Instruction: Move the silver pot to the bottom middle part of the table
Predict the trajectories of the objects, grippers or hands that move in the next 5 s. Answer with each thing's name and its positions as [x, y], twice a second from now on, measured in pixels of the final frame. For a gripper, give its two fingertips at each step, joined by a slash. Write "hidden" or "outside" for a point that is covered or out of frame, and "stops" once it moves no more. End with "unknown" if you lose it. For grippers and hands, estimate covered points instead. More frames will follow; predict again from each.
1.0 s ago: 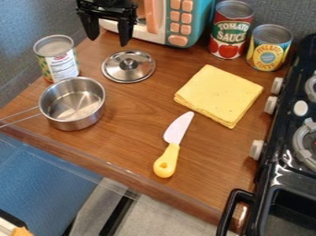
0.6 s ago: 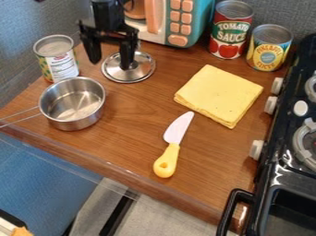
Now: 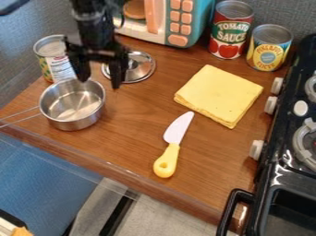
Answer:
silver pot with wire handle: [71, 104] [71, 104] [69, 100] [87, 84] [105, 69] [130, 56] [161, 64] [150, 92] [118, 113] [112, 123] [107, 133]
black robot gripper: [83, 82]/[116, 88] [86, 97]/[115, 104] [93, 104]/[104, 109] [113, 91]/[123, 95] [132, 77]/[142, 81] [158, 65]/[166, 69] [185, 75]/[192, 78] [171, 106]/[178, 110] [136, 128]/[146, 135] [124, 132]/[141, 142] [112, 135]/[137, 150]

